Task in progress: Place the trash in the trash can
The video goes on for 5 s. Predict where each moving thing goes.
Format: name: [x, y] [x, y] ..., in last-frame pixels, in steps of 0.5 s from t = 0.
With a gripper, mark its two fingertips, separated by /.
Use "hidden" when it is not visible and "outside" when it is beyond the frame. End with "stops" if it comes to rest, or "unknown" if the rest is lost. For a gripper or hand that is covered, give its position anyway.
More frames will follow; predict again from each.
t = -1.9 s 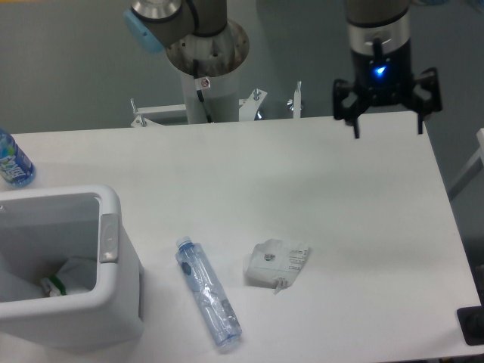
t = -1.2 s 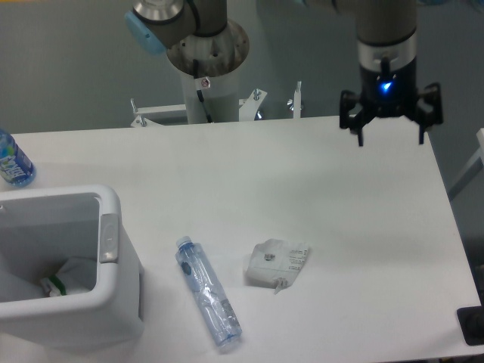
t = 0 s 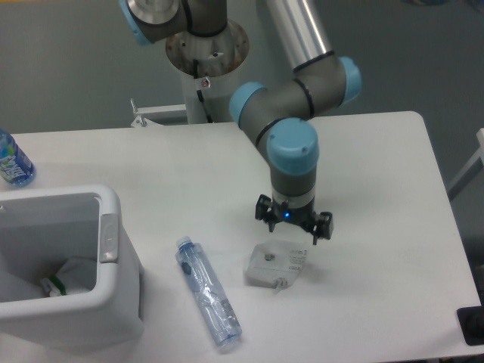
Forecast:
white plastic wrapper: [277, 264] [274, 266] [270, 271] [253, 273] [223, 271] [194, 268] [148, 272] [103, 276] [78, 278] stops
gripper: [313, 240]/[273, 228] [294, 260]/[257, 246] [282, 267]/[263, 259] [278, 269]/[276, 268] [291, 294]/[288, 293] [223, 256]/[217, 256] [77, 239]/[53, 233] [85, 228]/[15, 210] [212, 246]/[149, 244] [298, 293]/[248, 310] [282, 318]/[239, 334]

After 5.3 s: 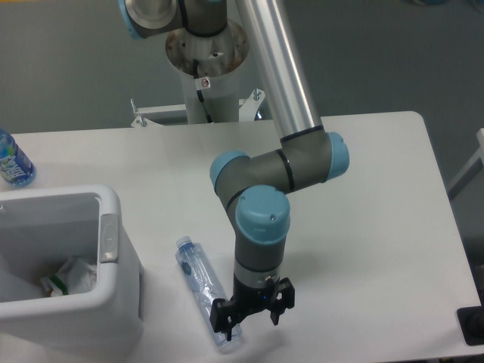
clear plastic bottle: [209, 293] [209, 293] [209, 293] [212, 294] [222, 297] [217, 298] [156, 289] [96, 279] [63, 274] stops
gripper: [273, 323]/[230, 338] [253, 327]/[210, 337] [245, 326]/[202, 335] [244, 321]/[210, 329] [240, 322]/[214, 328] [270, 345]/[238, 353] [289, 305]/[242, 311] [137, 305]/[80, 302] [60, 325]/[6, 317] [69, 304]/outside [254, 284]/[183, 300]

